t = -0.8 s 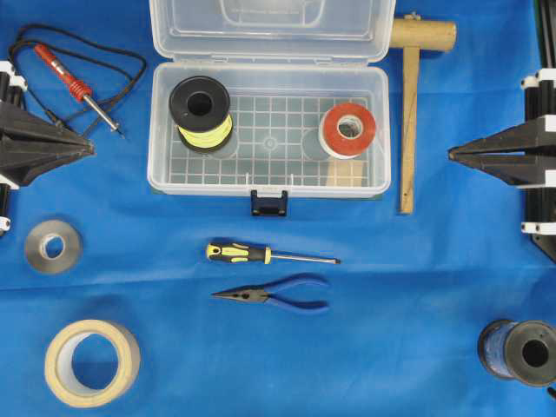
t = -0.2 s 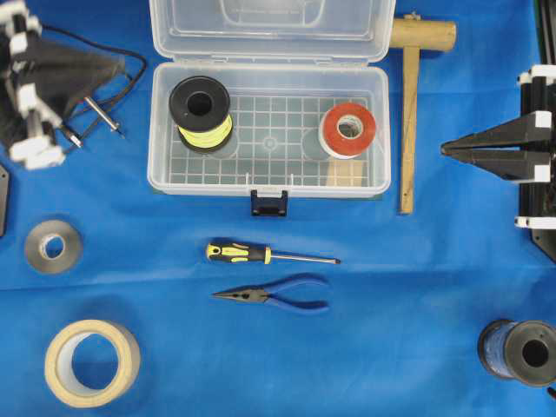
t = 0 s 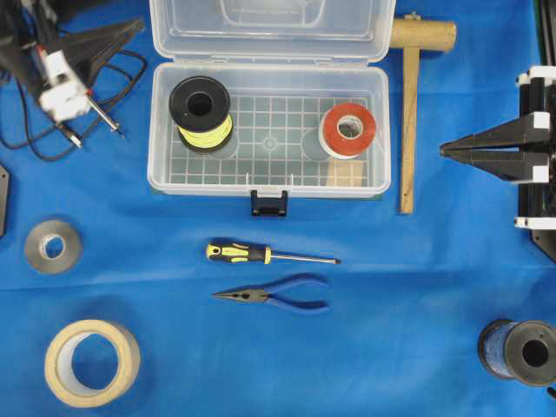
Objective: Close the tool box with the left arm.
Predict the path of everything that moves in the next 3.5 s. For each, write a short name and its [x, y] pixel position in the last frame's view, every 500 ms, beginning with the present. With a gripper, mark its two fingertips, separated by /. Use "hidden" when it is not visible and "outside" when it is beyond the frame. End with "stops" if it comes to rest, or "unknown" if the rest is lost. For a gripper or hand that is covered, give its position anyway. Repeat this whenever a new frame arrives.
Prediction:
clear plastic tool box lid: [272, 26] [272, 26] [272, 26] [272, 26] [273, 26] [276, 29] [275, 68] [271, 119]
robot's left gripper: outside/[138, 29] outside outside outside outside outside/[256, 39] [223, 138]/[228, 206] [192, 150]/[187, 226]
robot's right gripper: [480, 131]/[479, 119] [477, 133]/[476, 122] [473, 136]/[472, 124] [469, 132]/[469, 121] [467, 128]/[467, 117] [467, 117]/[467, 106] stops

